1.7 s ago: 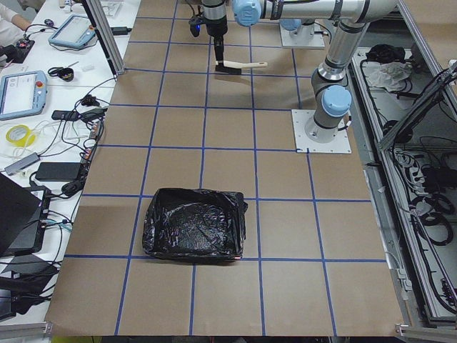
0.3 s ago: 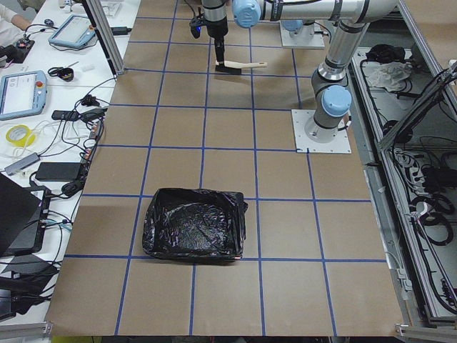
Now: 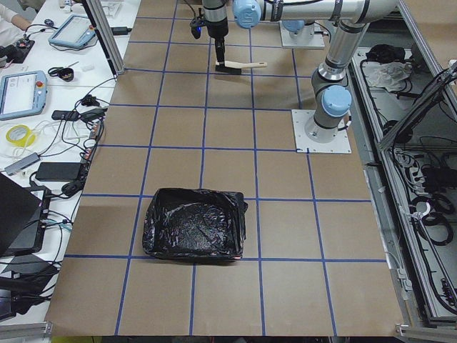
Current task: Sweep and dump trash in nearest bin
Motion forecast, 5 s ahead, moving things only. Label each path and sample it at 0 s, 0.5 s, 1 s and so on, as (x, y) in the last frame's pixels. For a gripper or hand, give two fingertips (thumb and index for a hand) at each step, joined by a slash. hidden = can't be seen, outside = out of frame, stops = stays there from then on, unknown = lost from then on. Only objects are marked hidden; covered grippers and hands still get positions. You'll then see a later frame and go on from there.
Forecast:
beige dustpan: hidden hidden hidden hidden (179, 1) (175, 15) (174, 31) (177, 47) (180, 63) stops
reacher stick with green handle: (436, 256) (436, 256) (435, 256) (431, 261) (427, 265) (423, 279) (422, 287) (424, 283) (425, 280) (423, 278) (419, 276)
human hand on the right: outside outside outside outside (448, 311)/(453, 312) (439, 302)/(447, 306) (436, 295)/(445, 302) (443, 292)/(450, 298) (449, 290)/(455, 295) (446, 301)/(448, 307) (442, 313)/(441, 319)
robot's right gripper: outside outside outside outside outside (200, 1)/outside (197, 28)/(196, 25) (201, 49)/(200, 46) (204, 58)/(203, 55) stops

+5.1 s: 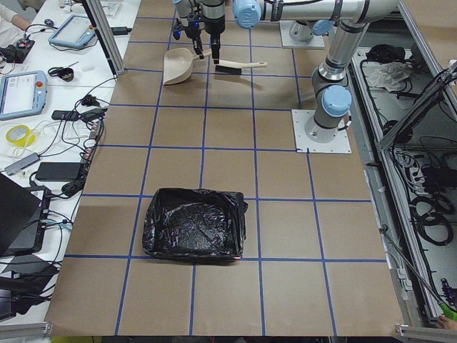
reacher stick with green handle: (418, 275) (417, 266) (418, 252) (418, 254) (418, 256) (418, 259) (417, 260) (416, 262) (416, 265) (416, 268) (415, 263)
human hand on the right: (441, 317)/(439, 323) (443, 311)/(443, 319) (448, 306)/(445, 314) (447, 304)/(445, 313) (446, 303)/(444, 312) (445, 302)/(444, 310) (443, 302)/(443, 310) (441, 302)/(441, 311) (439, 302)/(439, 310) (437, 301)/(436, 308) (437, 298)/(435, 305)
robot's right gripper: (204, 61)/(204, 57) (204, 62)/(204, 58) (205, 62)/(205, 59) (205, 64)/(206, 57) (201, 56)/(203, 46) (209, 25)/(210, 14) (227, 11)/outside outside outside stops

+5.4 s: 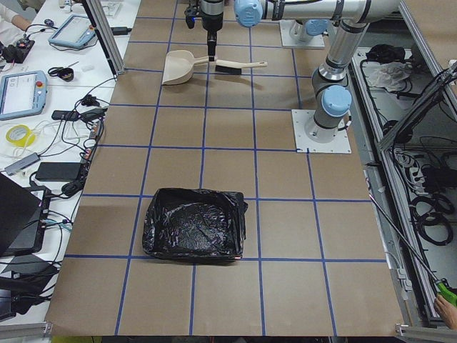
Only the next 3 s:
reacher stick with green handle: (413, 252) (414, 254) (415, 257) (415, 261) (416, 264) (417, 266) (417, 268)

